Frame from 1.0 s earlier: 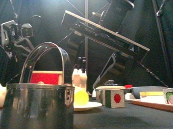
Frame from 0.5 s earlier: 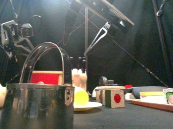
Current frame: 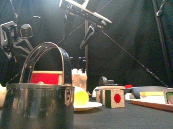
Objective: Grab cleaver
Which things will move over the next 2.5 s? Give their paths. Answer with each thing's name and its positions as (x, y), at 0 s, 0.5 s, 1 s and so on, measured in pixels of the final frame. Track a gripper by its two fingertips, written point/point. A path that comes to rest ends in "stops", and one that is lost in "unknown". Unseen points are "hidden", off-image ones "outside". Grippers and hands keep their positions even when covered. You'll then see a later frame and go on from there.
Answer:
right gripper: (65, 43)/(81, 48) (62, 47)/(75, 50) (62, 53)/(75, 56) (62, 58)/(74, 61) (62, 61)/(75, 63) (62, 62)/(75, 64)

